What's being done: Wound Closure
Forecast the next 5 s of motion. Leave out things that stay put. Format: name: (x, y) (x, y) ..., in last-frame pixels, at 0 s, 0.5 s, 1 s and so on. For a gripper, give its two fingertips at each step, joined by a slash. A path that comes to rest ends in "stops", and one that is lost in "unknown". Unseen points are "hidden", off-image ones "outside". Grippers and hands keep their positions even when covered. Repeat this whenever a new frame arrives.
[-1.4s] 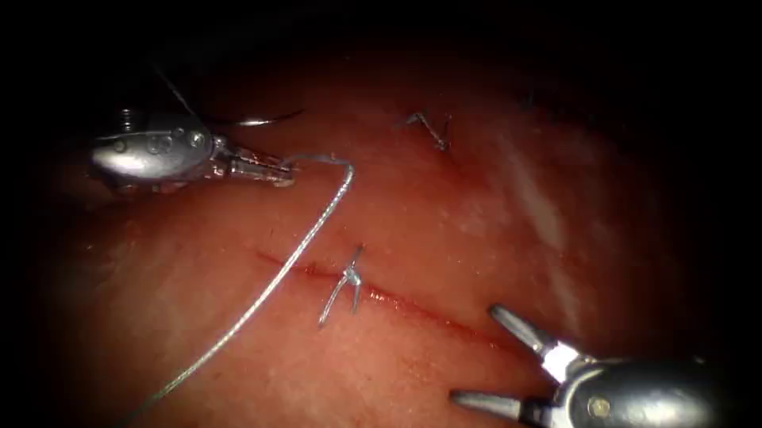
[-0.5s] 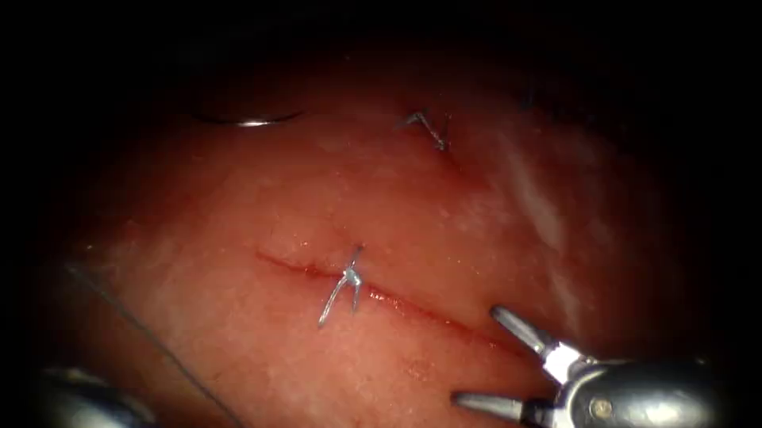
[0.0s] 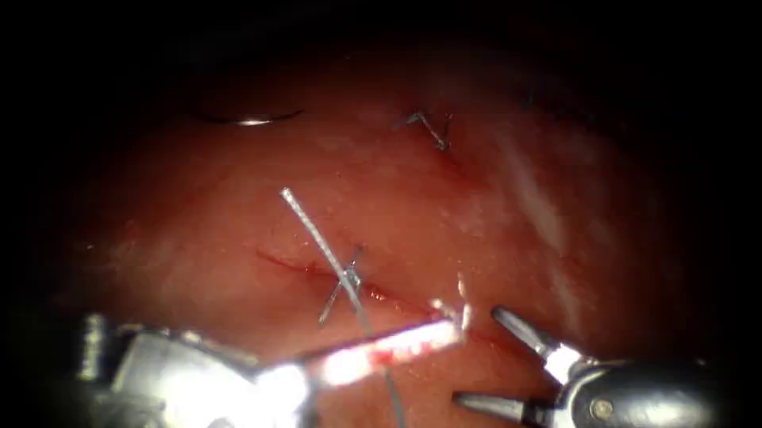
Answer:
curved suture needle: (248, 120) (248, 120) (248, 120) (248, 120) (249, 120) (250, 120) (247, 120) (240, 182) (252, 266) (317, 272) (326, 288)
short cut thread piece: (357, 307) (384, 322) (411, 336) (432, 348) (432, 348) (432, 348) (435, 347) (436, 347) (439, 347) (448, 346) (449, 346)
long suture thread: hidden hidden hidden hidden hidden hidden hidden hidden (264, 71) (341, 62) (345, 24)
left gripper: (457, 322)/(462, 335) (389, 232)/(394, 266) (320, 141)/(327, 196) (267, 74)/(274, 140) (276, 97)/(279, 138) (284, 120)/(284, 136) (280, 126)/(279, 137) (292, 203)/(290, 225) (321, 314)/(318, 345) (376, 344)/(370, 374) (380, 360)/(373, 395)
right gripper: (494, 311)/(454, 398) (488, 314)/(448, 400) (482, 316)/(442, 403) (477, 318)/(437, 405) (476, 319)/(435, 406) (474, 321)/(434, 407) (492, 333)/(451, 420) (532, 297)/(497, 389) (544, 240)/(523, 334) (425, 176)/(429, 247) (342, 162)/(344, 224)

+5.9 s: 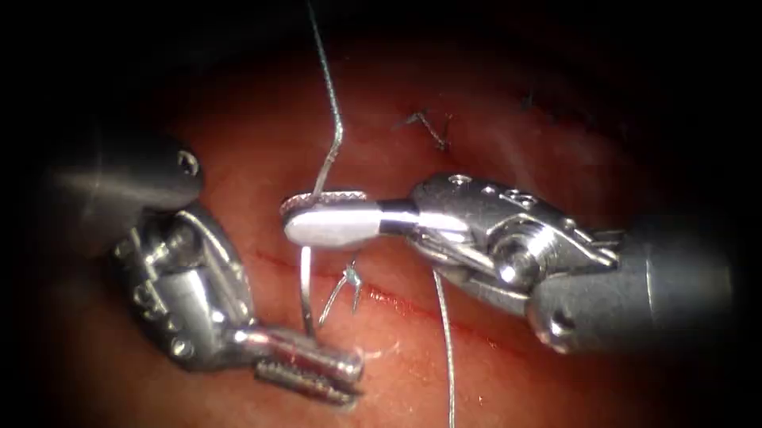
curved suture needle: (308, 285) (423, 251) (538, 216) (552, 214) (515, 227) (498, 229) (481, 231) (475, 230) (471, 233) (466, 243) (458, 246)
short cut thread piece: (449, 346) (445, 352) (442, 359) stops
long suture thread: (317, 33) (324, 28) (331, 22) (405, 13) (458, 15) (412, 37) (366, 60) (356, 70) (353, 81) (350, 93) (377, 68)
left gripper: (362, 367)/(355, 401) (370, 350)/(366, 376) (378, 332)/(377, 352) (399, 334)/(398, 351) (418, 345)/(417, 361) (422, 349)/(421, 367) (426, 352)/(424, 373) (423, 351)/(422, 372) (419, 348)/(418, 370) stops
right gripper: (282, 208)/(286, 229) (419, 179)/(418, 196) (556, 150)/(551, 163) (583, 149)/(571, 165) (546, 164)/(529, 184) (521, 173)/(507, 193) (497, 181)/(484, 202) (488, 183)/(476, 203) (483, 187)/(471, 207) (476, 197)/(464, 218) (470, 197)/(458, 217)

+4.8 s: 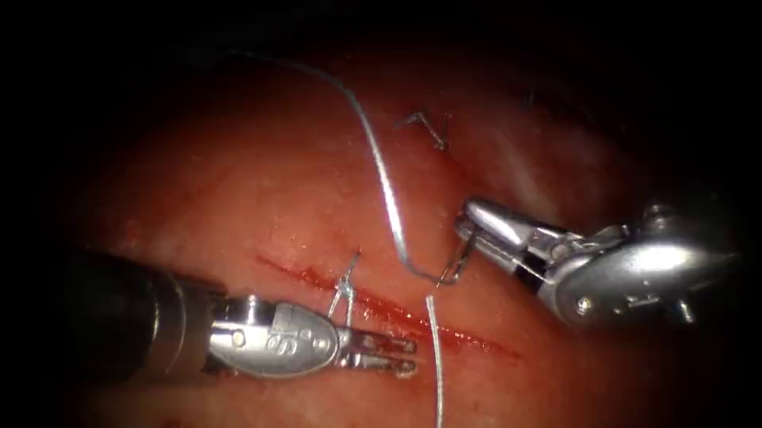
curved suture needle: (460, 250) (456, 241) (457, 234) (451, 229) (444, 237) (437, 245) (428, 270) (417, 318) (417, 330) (424, 329) (433, 300)
long suture thread: (350, 95) (417, 26) (482, 10) (464, 10) (421, 10) (377, 10) (348, 22) (330, 58) (320, 80) (338, 70) (334, 90)
left gripper: (417, 346)/(416, 367) (412, 344)/(411, 364) (408, 342)/(407, 363) (407, 340)/(406, 360) (407, 341)/(406, 361) (406, 343)/(405, 361) (408, 348)/(406, 361) (405, 349)/(403, 360) (401, 350)/(399, 364) (402, 351)/(399, 380) (397, 341)/(390, 403)
right gripper: (468, 204)/(457, 225) (473, 185)/(460, 204) (474, 170)/(466, 193) (458, 174)/(452, 193) (450, 180)/(445, 199) (442, 186)/(437, 204) (430, 207)/(425, 225) (413, 253)/(410, 267) (408, 276)/(405, 292) (436, 266)/(431, 305) (519, 210)/(509, 260)

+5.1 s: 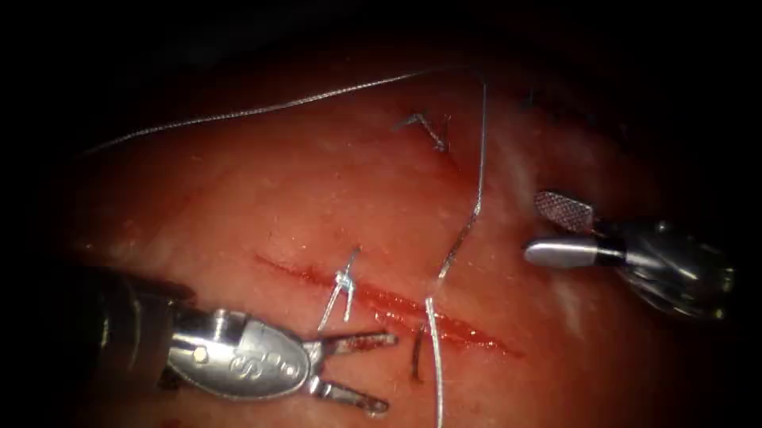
curved suture needle: (435, 294) (435, 293) (430, 305) (415, 354) (400, 374) (399, 194) (419, 24) (405, 172) (414, 302) (419, 321) (420, 322)
short cut thread piece: (437, 361) (438, 361) (439, 361) (437, 375) (431, 393) (418, 395) hidden hidden hidden hidden hidden
long suture thread: (333, 94) (333, 96) (323, 117) (310, 139) (308, 152) (327, 159) (351, 168) (351, 166) (358, 165) stops
left gripper: (396, 339)/(388, 408) (423, 322)/(419, 401) (434, 346)/(433, 389) (422, 391)/(417, 405) (407, 397)/(398, 404) (432, 245)/(426, 283) (476, 31)/(473, 71) (441, 226)/(437, 260) (428, 377)/(424, 401) (435, 399)/(430, 421) (437, 401)/(432, 423)
right gripper: (536, 199)/(525, 251) (503, 227)/(489, 281) (493, 242)/(480, 297) (493, 253)/(479, 309) (497, 269)/(483, 327) (517, 292)/(504, 358) (520, 300)/(507, 371) (525, 297)/(518, 353) (499, 280)/(497, 318) (439, 263)/(423, 294) (429, 269)/(406, 299)

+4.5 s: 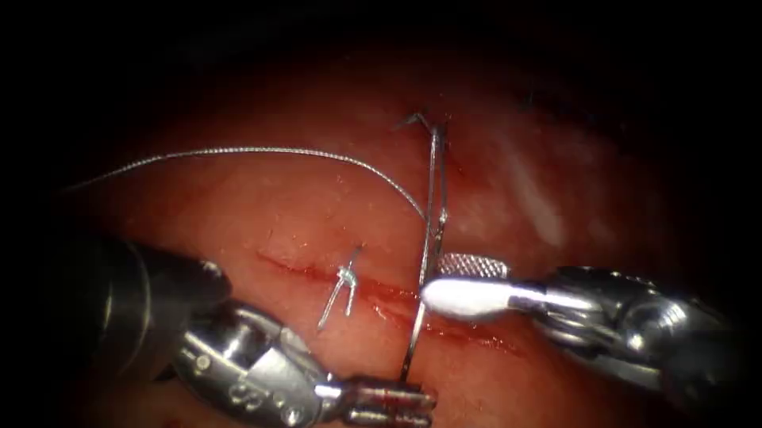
curved suture needle: (419, 321) (420, 322) (418, 323) (433, 326) (483, 297) (504, 277) (495, 280) (486, 282) (474, 280) (460, 277) (450, 279)
long suture thread: (363, 165) (363, 165) (363, 165) (365, 164) (377, 170) (382, 172) (379, 170) (376, 168) (365, 169) (353, 172) (343, 174)
left gripper: (435, 399)/(430, 421) (437, 401)/(432, 423) (436, 403)/(432, 425) (434, 394)/(422, 426) (403, 367)/(393, 405) (391, 341)/(387, 372) (404, 320)/(403, 342) (417, 300)/(418, 312) (418, 315)/(418, 324) (417, 339)/(415, 346) (410, 362)/(406, 369)
right gripper: (439, 263)/(423, 294) (429, 269)/(406, 299) (406, 276)/(389, 298) (407, 273)/(401, 287) (463, 232)/(457, 246) (490, 203)/(484, 218) (488, 197)/(478, 214) (485, 191)/(473, 209) (473, 185)/(460, 206) (459, 180)/(446, 203) (446, 186)/(433, 211)

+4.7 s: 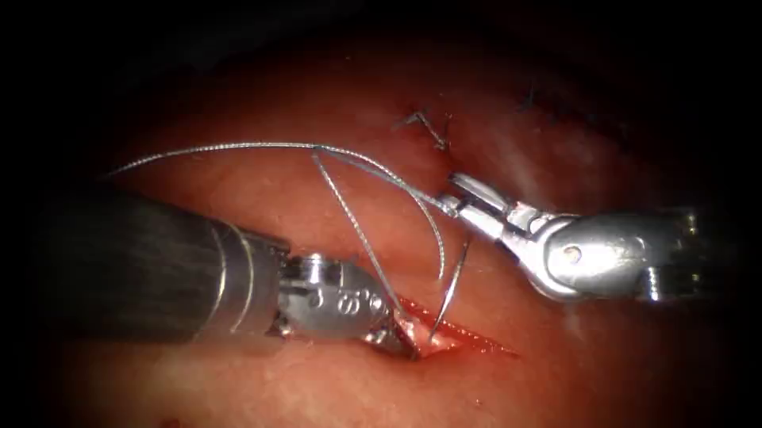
curved suture needle: (455, 276) (448, 282) (440, 288) (440, 288) (449, 279) (454, 277) (451, 289) (438, 293) (437, 299) (434, 307) (439, 308)
long suture thread: (348, 172) (340, 175) (332, 177) (329, 176) (333, 173) (335, 173) (332, 176) (326, 178) (326, 180) (328, 184) (333, 182)
left gripper: (417, 348)/(413, 355) (405, 370)/(401, 378) (394, 392)/(389, 401) (389, 413)/(384, 420) (390, 425)/(384, 426) (384, 423)/(378, 426) (385, 419)/(379, 426) (387, 417)/(381, 426) (381, 409)/(375, 419) (372, 414)/(366, 423) (379, 426)/(372, 426)
right gripper: (454, 177)/(441, 202) (441, 193)/(428, 216) (429, 208)/(416, 230) (427, 212)/(414, 233) (437, 199)/(424, 220) (442, 194)/(427, 216) (436, 208)/(421, 228) (421, 211)/(408, 234) (422, 217)/(409, 239) (419, 224)/(408, 247) (427, 223)/(416, 247)

